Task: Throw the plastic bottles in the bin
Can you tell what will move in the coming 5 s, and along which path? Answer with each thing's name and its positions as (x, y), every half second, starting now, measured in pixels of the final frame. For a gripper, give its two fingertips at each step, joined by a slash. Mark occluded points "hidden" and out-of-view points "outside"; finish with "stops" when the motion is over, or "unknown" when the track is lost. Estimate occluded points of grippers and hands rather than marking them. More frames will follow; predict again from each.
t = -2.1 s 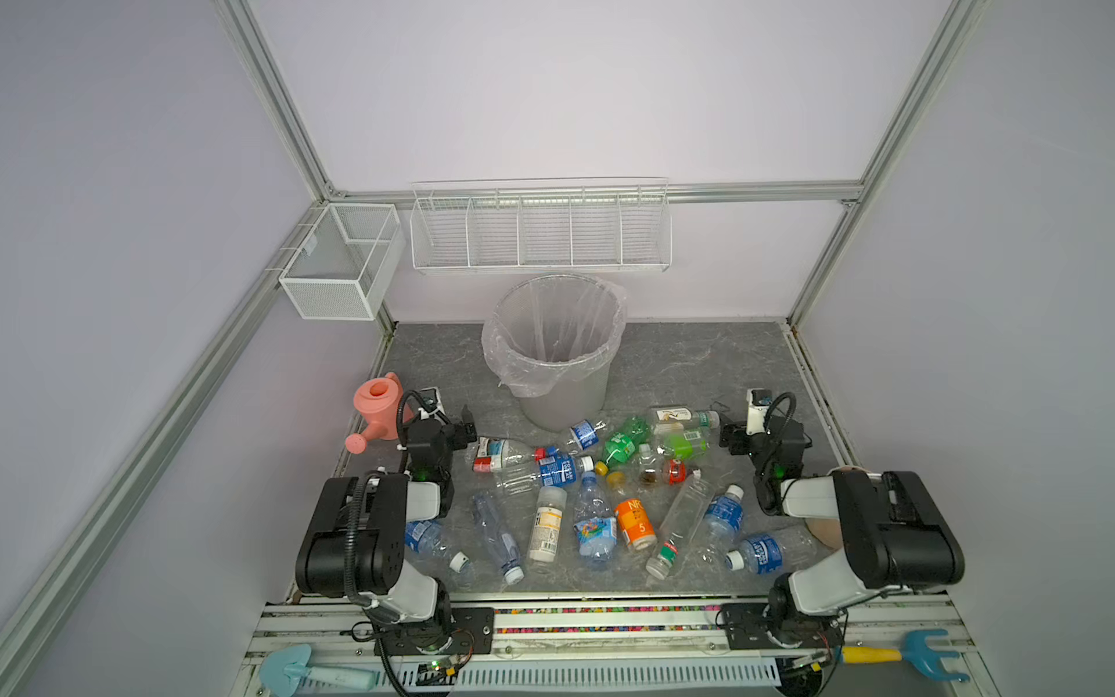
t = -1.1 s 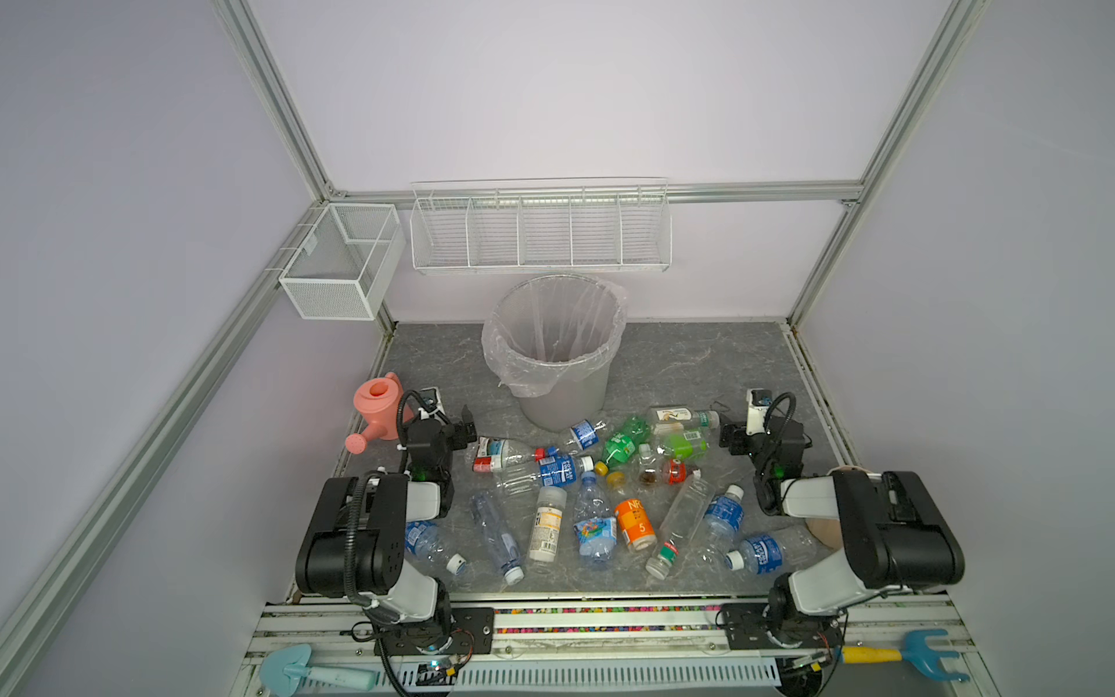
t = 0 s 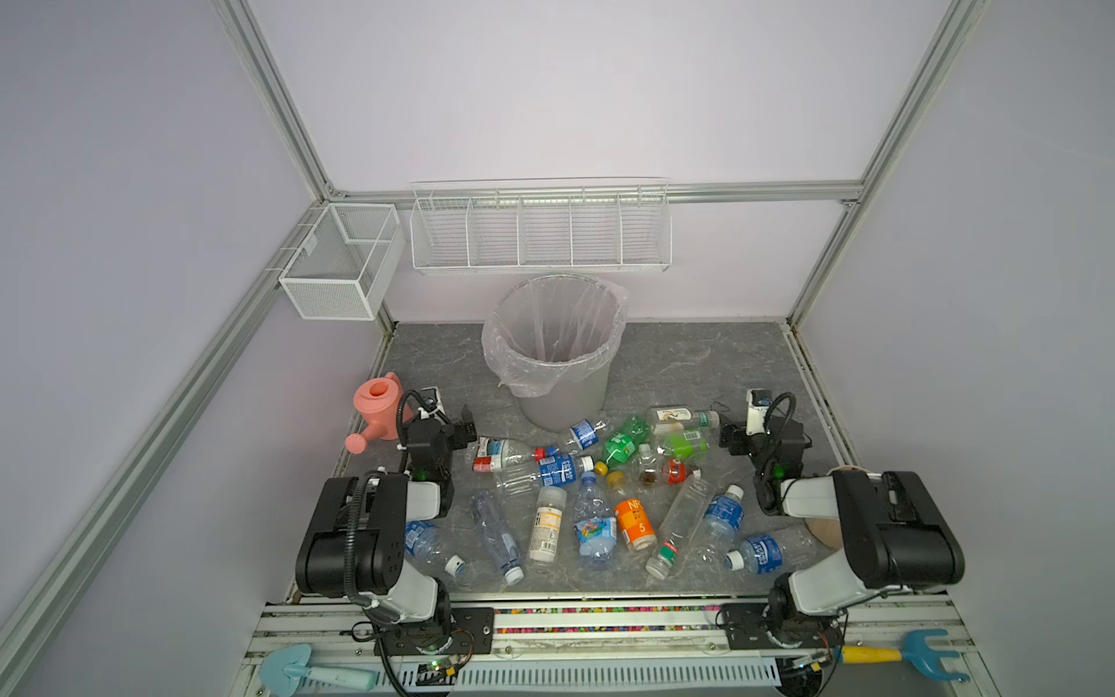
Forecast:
robot's left gripper: (423, 414)/(466, 408) (423, 414)/(466, 408) (423, 414)/(466, 408) (423, 414)/(466, 408) (423, 414)/(466, 408) (423, 414)/(466, 408) (423, 414)/(466, 408) (423, 414)/(466, 408) (423, 414)/(466, 408) (397, 396)/(441, 381) (385, 364)/(436, 346)
robot's right gripper: (720, 416)/(757, 414) (720, 416)/(757, 414) (720, 416)/(757, 414) (720, 416)/(757, 414) (720, 416)/(757, 414) (720, 416)/(757, 414) (720, 416)/(757, 414) (720, 416)/(757, 414) (720, 416)/(757, 414) (730, 384)/(770, 381) (751, 362)/(786, 379)

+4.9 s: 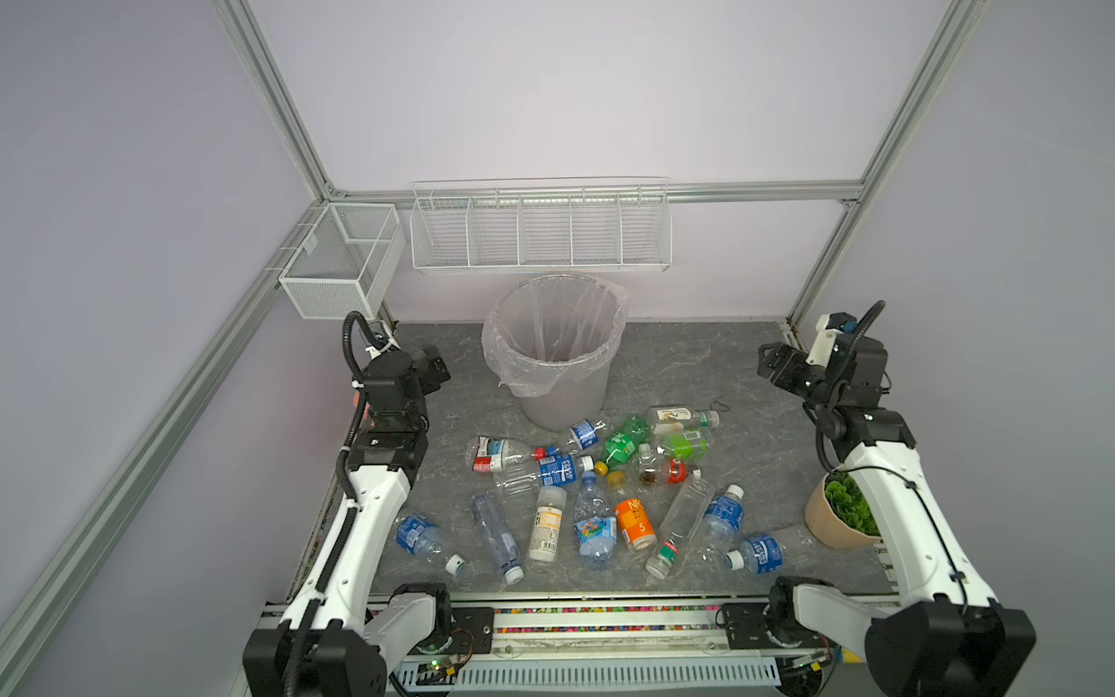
clear bottle with white cap: (497, 535) (497, 535) (497, 535) (497, 535) (499, 535) (501, 531) (493, 503) (505, 412) (523, 307) (547, 263) (568, 342)
bottle with white and yellow label: (547, 524) (547, 524) (547, 524) (547, 524) (547, 524) (551, 524) (544, 526) (532, 528) (520, 530) (511, 532) (502, 534)
robot's left gripper: (376, 365)/(427, 346) (429, 435)/(464, 416) (475, 511)/(506, 492) (481, 535)/(509, 513) (482, 540)/(507, 522) (487, 536)/(506, 522) (473, 510)/(488, 498) (464, 399)/(481, 389) (492, 263)/(511, 260) (540, 238)/(558, 239) (511, 236)/(567, 237)
robot's right gripper: (759, 349)/(796, 365) (737, 385)/(773, 402) (725, 394)/(760, 412) (726, 402)/(762, 420) (729, 404)/(765, 422) (731, 411)/(768, 429) (731, 413)/(769, 431) (728, 417)/(765, 436) (724, 429)/(760, 447) (721, 435)/(756, 452) (722, 438)/(757, 456)

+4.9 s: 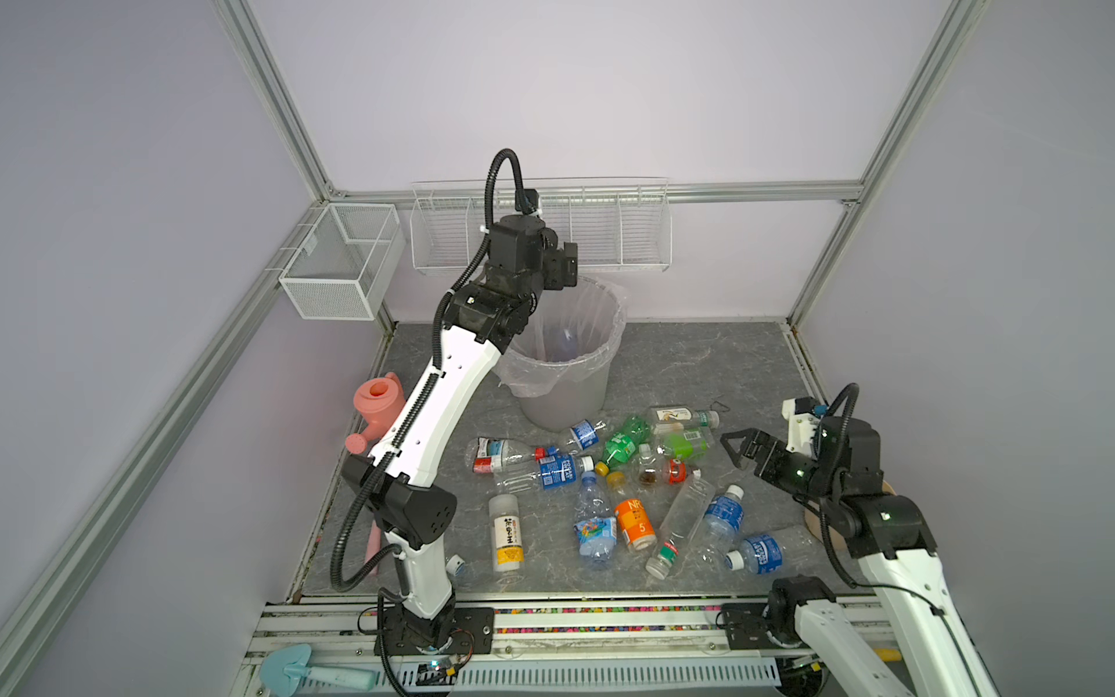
bottle with white and yellow label: (505, 533) (491, 537) (474, 540) (472, 541) (472, 541) (472, 541) (472, 541) (478, 541) (487, 541) (489, 533) (484, 509)
robot's left gripper: (517, 245)/(571, 248) (463, 226)/(529, 223) (434, 312)/(490, 305) (422, 400)/(472, 384) (435, 473)/(480, 448) (452, 507)/(489, 482) (458, 533)/(496, 508) (460, 540)/(495, 518) (471, 543)/(503, 525) (478, 539)/(502, 525) (472, 510)/(495, 495)
robot's right gripper: (722, 438)/(757, 455) (722, 438)/(757, 456) (712, 429)/(745, 442) (667, 432)/(701, 433) (660, 430)/(695, 431) (660, 431)/(695, 433) (660, 435)/(695, 437) stops

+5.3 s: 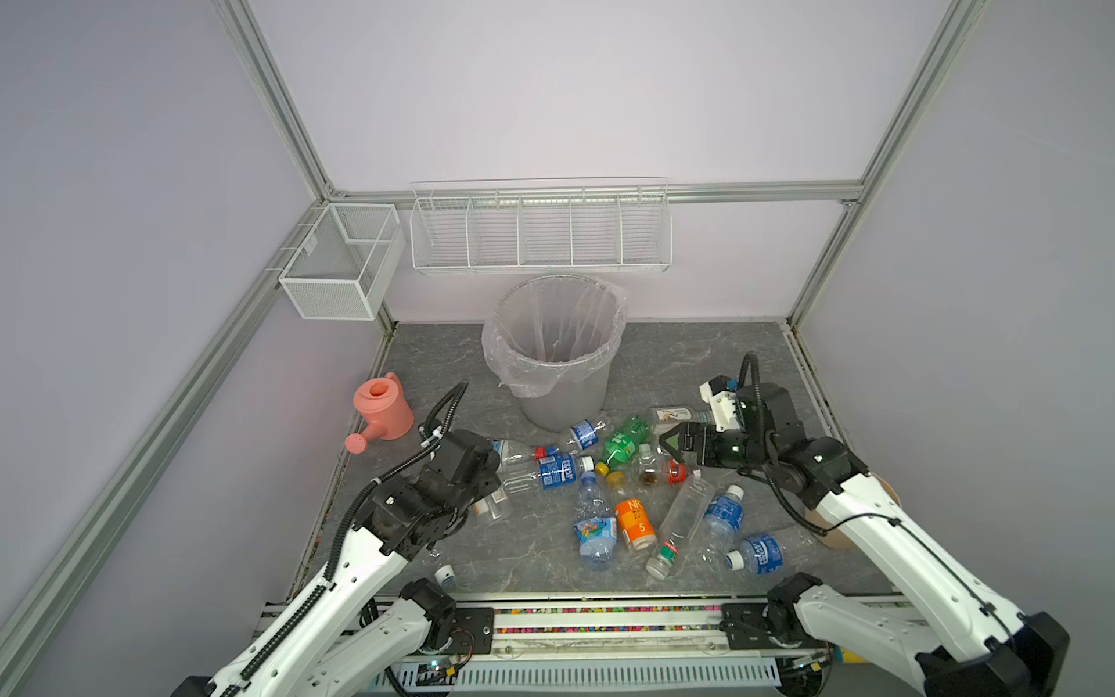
bottle with white and yellow label: (481, 486) (476, 404) (477, 330) (482, 266) (500, 249) (525, 267) (548, 310) (559, 355) stops
robot's left gripper: (465, 479)/(490, 465) (461, 402)/(488, 390) (456, 322)/(488, 311) (459, 256)/(494, 248) (492, 239)/(525, 235) (515, 269)/(544, 266) (518, 270)/(568, 271) (480, 257)/(537, 253) (443, 289)/(493, 286) (459, 364)/(499, 361) (453, 416)/(488, 410)
robot's right gripper: (660, 440)/(695, 444) (660, 443)/(696, 446) (663, 446)/(698, 449) (665, 446)/(700, 449) (669, 456)/(705, 459) (673, 459)/(710, 462) (675, 460)/(711, 463) (675, 461)/(712, 464) (671, 461)/(709, 465) (662, 458)/(700, 459) (643, 472)/(681, 464)

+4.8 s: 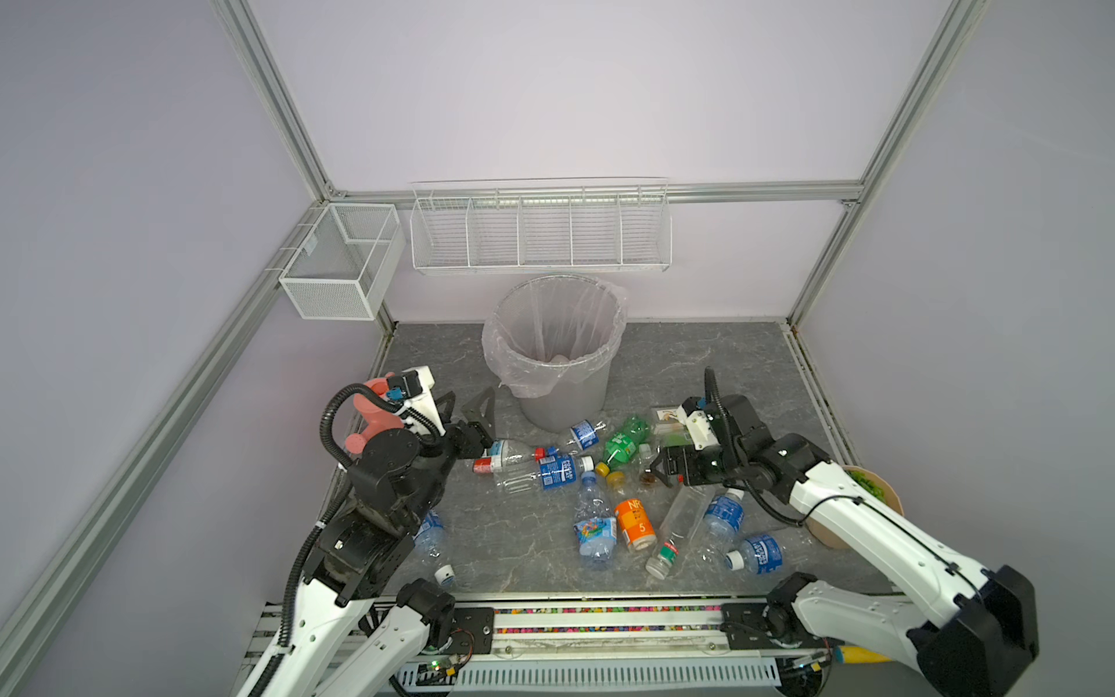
round clear bottle with red label: (676, 469) hidden hidden hidden (672, 469) (671, 467) (660, 429) (658, 365) (640, 317) (602, 279) (565, 273)
robot's left gripper: (454, 395)/(491, 391) (452, 436)/(486, 429) (452, 457)/(484, 449) (450, 459)/(482, 452) (449, 463)/(481, 455) (448, 464)/(479, 457) (448, 464)/(478, 457) (453, 465)/(482, 458) stops
robot's right gripper: (651, 469)/(688, 465) (637, 477)/(671, 459) (639, 484)/(666, 454) (639, 488)/(666, 455) (637, 484)/(660, 457) (636, 482)/(658, 456) (639, 441)/(662, 417) (657, 377)/(678, 357) (640, 331)/(659, 308) (598, 291)/(617, 271) (558, 279)/(576, 263)

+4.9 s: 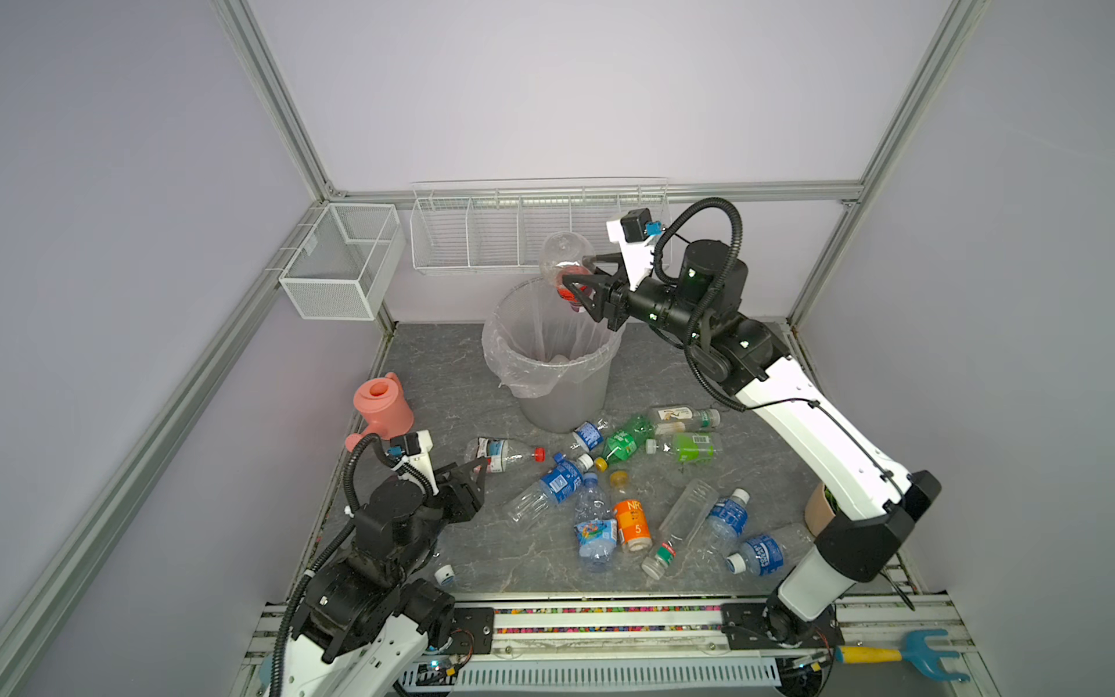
round clear bottle with red label: (568, 268) (552, 291) (551, 328) (548, 352) (547, 361) stops
robot's left gripper: (457, 466)/(484, 460) (454, 472)/(481, 466) (450, 474)/(476, 467) (447, 474)/(473, 468) (459, 472)/(485, 465) (503, 487)/(527, 481) (518, 497)/(549, 492) (523, 485)/(558, 483) (529, 487)/(563, 488) (530, 493)/(562, 497) (532, 497)/(563, 503)
robot's right gripper: (564, 278)/(582, 261) (546, 291)/(564, 280) (540, 297)/(561, 286) (546, 275)/(579, 256) (622, 281)/(658, 259) (641, 353)/(673, 343) (660, 398)/(693, 388) (667, 426)/(699, 415) (669, 434)/(701, 423) (672, 436)/(705, 426) (675, 442)/(709, 431)

